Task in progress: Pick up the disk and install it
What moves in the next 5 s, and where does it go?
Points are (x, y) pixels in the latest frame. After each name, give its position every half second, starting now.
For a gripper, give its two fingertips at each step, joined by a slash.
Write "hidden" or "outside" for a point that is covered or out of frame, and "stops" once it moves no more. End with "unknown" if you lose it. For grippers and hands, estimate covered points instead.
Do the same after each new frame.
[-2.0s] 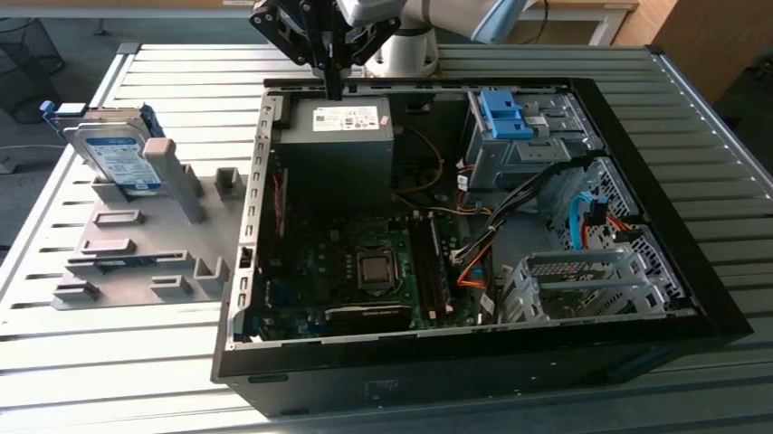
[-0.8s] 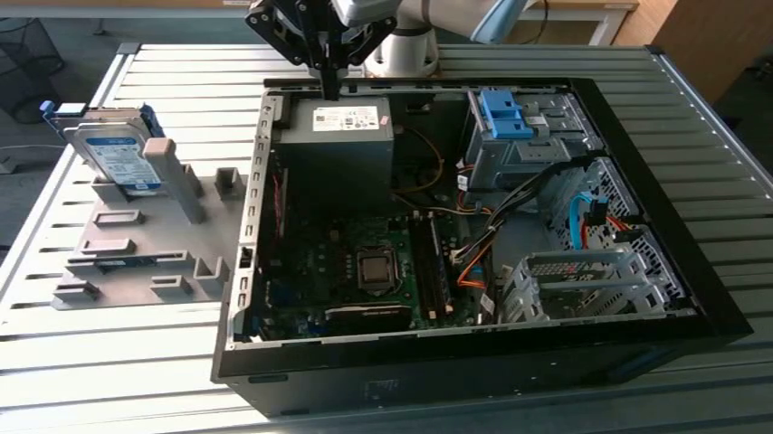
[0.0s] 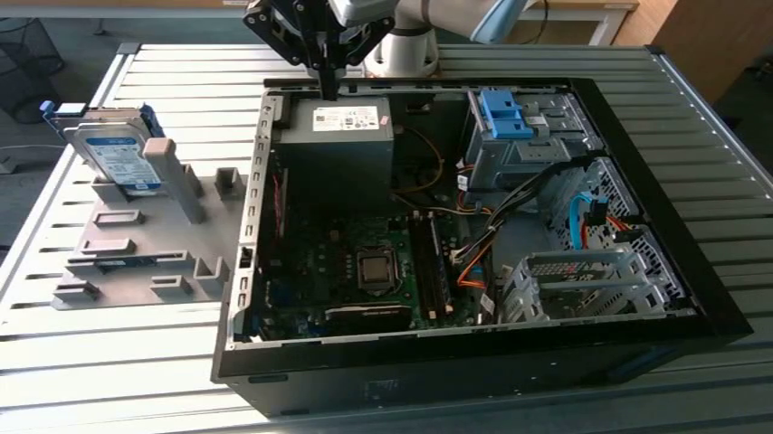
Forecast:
gripper: (338, 97)/(337, 97) (336, 97)/(336, 97) (332, 97)/(331, 97) (323, 96)/(322, 96) (319, 96)/(318, 96) (318, 96)/(317, 96) (315, 96)/(315, 96) (312, 96)/(312, 96) stops

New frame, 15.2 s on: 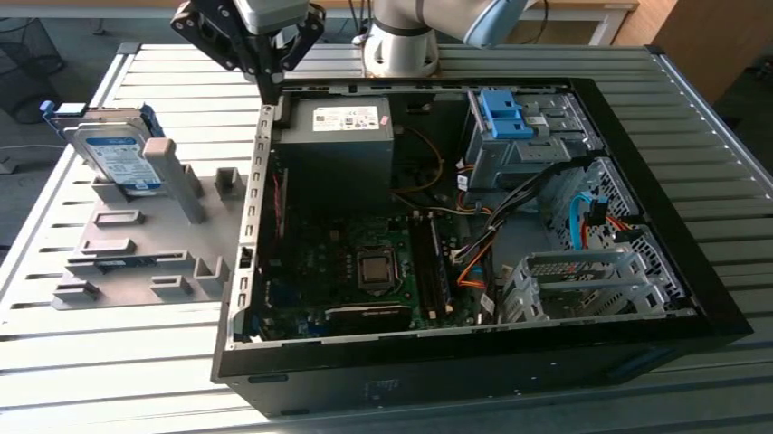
gripper: (281, 101)/(280, 101) (277, 101)/(277, 101) (270, 101)/(269, 101) (258, 100)/(257, 100) (250, 97)/(250, 97) (249, 97)/(249, 97) (248, 97)/(248, 97) (245, 97)/(245, 97) stops

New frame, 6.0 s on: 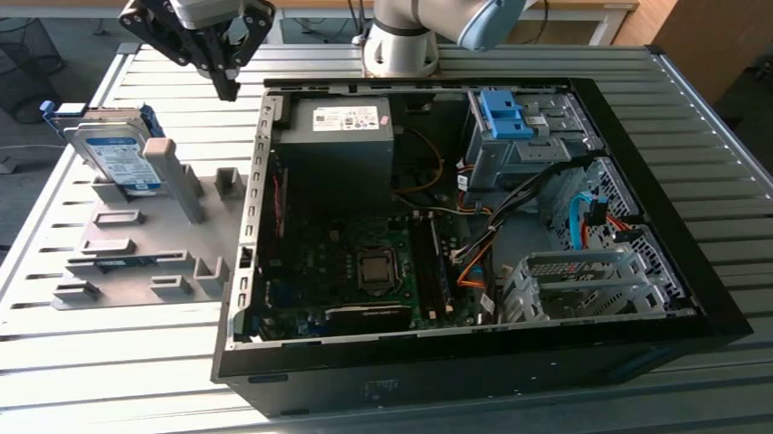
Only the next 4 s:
gripper: (239, 98)/(238, 98) (236, 98)/(236, 98) (226, 96)/(226, 96) (212, 94)/(212, 94) (207, 94)/(206, 94) (206, 95)/(205, 95) (204, 95)/(203, 95) stops

